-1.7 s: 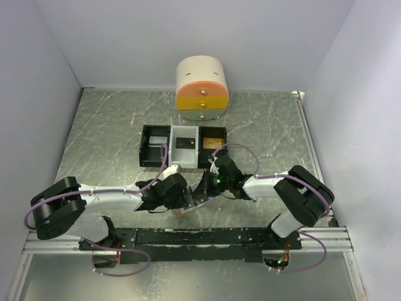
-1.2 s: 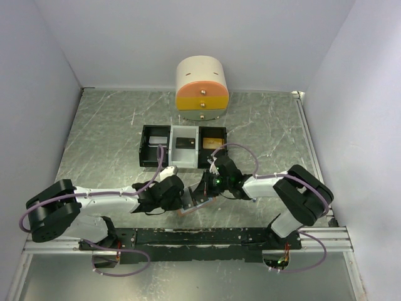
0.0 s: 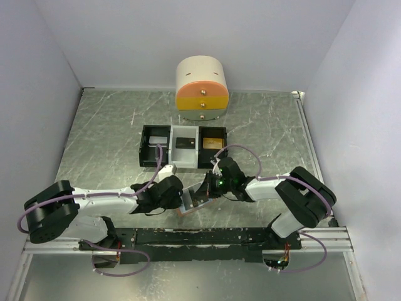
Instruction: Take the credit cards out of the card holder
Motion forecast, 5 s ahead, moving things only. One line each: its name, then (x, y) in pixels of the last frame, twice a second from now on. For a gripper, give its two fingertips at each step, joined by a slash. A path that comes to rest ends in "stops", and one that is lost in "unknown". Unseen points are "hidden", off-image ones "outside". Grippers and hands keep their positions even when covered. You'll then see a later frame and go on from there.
black credit card: (199, 196) (199, 196) (199, 196) (199, 196) (198, 195) (198, 195) (198, 194) (198, 189) (196, 173) (194, 157) (189, 147)
robot's left gripper: (182, 202)/(182, 202) (181, 202)/(181, 202) (182, 202)/(182, 202) (182, 202)/(182, 202) (180, 198)/(187, 198) (187, 199)/(188, 199) (187, 199)/(187, 199) (181, 200)/(182, 200) (175, 197)/(182, 196) (149, 182)/(168, 177) (128, 165)/(146, 158)
robot's right gripper: (194, 195)/(195, 195) (191, 197)/(193, 198) (190, 197)/(191, 197) (193, 195)/(194, 195) (195, 194)/(196, 194) (195, 194)/(196, 194) (193, 194)/(194, 195) (198, 188)/(198, 188) (199, 180)/(199, 180) (197, 163)/(197, 162) (184, 143)/(185, 142)

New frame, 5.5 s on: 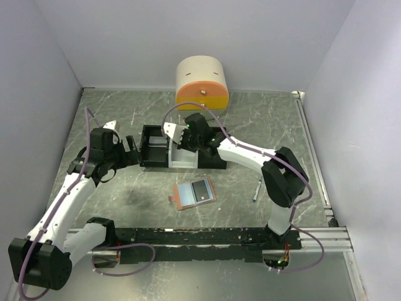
black and white three-compartment tray: (183, 147) (184, 147) (185, 147) (187, 147) (187, 147) (187, 147) (187, 147) (189, 147) stops
robot's left gripper: (121, 162)/(141, 157) (118, 161)/(137, 156) (117, 161)/(136, 156) (117, 161)/(137, 156) (117, 161)/(137, 156) (118, 161)/(137, 157) (118, 161)/(137, 157) (121, 160)/(139, 157) (150, 164)/(164, 164) (174, 180)/(186, 183) (179, 184)/(190, 187)
robot's right gripper: (183, 143)/(183, 142) (186, 138)/(186, 137) (186, 137)/(186, 136) (188, 142)/(188, 136) (186, 144)/(187, 134) (186, 142)/(190, 133) (192, 143)/(197, 138) (194, 145)/(200, 139) (197, 172)/(204, 170) (210, 189)/(219, 189) (211, 194)/(218, 195)

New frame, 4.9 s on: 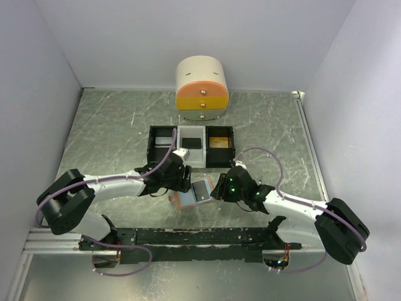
robot's left gripper: (180, 183)/(191, 187) (172, 188)/(182, 190) (183, 183)/(193, 184) (187, 193)/(195, 191) (184, 198)/(192, 195) (186, 198)/(190, 196) (189, 198)/(191, 198) stops
robot's right gripper: (211, 194)/(219, 195) (208, 187)/(215, 187) (205, 189)/(208, 188) (203, 186)/(205, 186) (202, 191)/(204, 190) (203, 194)/(204, 194) (202, 194)/(204, 193) (201, 190)/(204, 189) (198, 192)/(201, 191) stops

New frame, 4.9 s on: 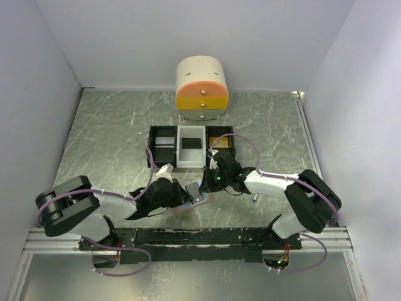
black credit card: (195, 193) (195, 192) (194, 192) (193, 192) (193, 192) (191, 192) (190, 193) stops
robot's left gripper: (190, 198)/(192, 197) (191, 197)/(192, 197) (189, 197)/(189, 197) (186, 198)/(190, 196) (188, 197)/(188, 197) (185, 197)/(185, 197) (188, 197)/(191, 195) (189, 196)/(189, 196) (184, 197)/(185, 197) (183, 197)/(183, 197) (182, 198)/(182, 198)

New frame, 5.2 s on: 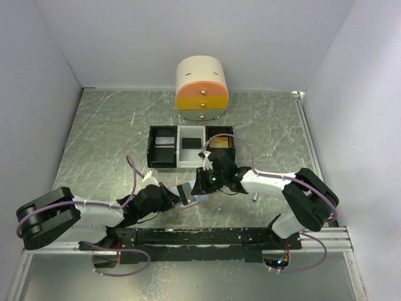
black credit card: (186, 193) (186, 194) (184, 194) (182, 193) (180, 192) (184, 191) (187, 190) (189, 188) (192, 185) (194, 178) (196, 171)
robot's left gripper: (181, 198)/(181, 198) (180, 199)/(183, 197) (184, 197)/(187, 195) (184, 195)/(184, 195) (178, 195)/(178, 195) (182, 194)/(182, 194) (186, 192)/(186, 192) (187, 191)/(187, 191) (190, 190)/(190, 190) (187, 192)/(188, 191) (178, 189)/(188, 187)
robot's right gripper: (192, 193)/(195, 192) (191, 191)/(194, 190) (190, 191)/(193, 191) (191, 191)/(194, 190) (192, 191)/(196, 190) (190, 192)/(197, 192) (188, 190)/(192, 190) (191, 188)/(192, 189) (193, 185)/(193, 185) (193, 184)/(194, 184) (195, 176)/(195, 176)

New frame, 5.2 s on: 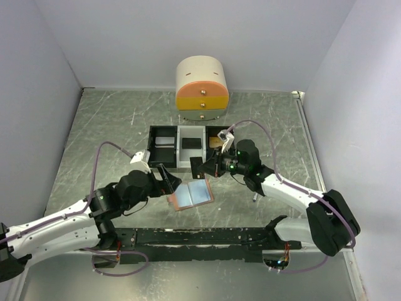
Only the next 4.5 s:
black credit card: (197, 168) (191, 146) (190, 143) hidden hidden hidden hidden (192, 143) stops
robot's left gripper: (164, 182)/(181, 180) (135, 174)/(153, 168) (133, 178)/(150, 171) (132, 180)/(150, 173) (131, 178)/(148, 171) (131, 179)/(148, 172) (136, 179)/(152, 172) (151, 186)/(166, 181) (163, 197)/(177, 193) (166, 201)/(177, 199)
robot's right gripper: (198, 168)/(199, 168) (195, 148)/(195, 148) (194, 140)/(195, 139) (193, 139)/(194, 138) (193, 141)/(193, 140) (191, 144)/(192, 137) (187, 141)/(191, 133) (201, 158)/(215, 156) (198, 187)/(209, 187) (199, 190)/(205, 190)

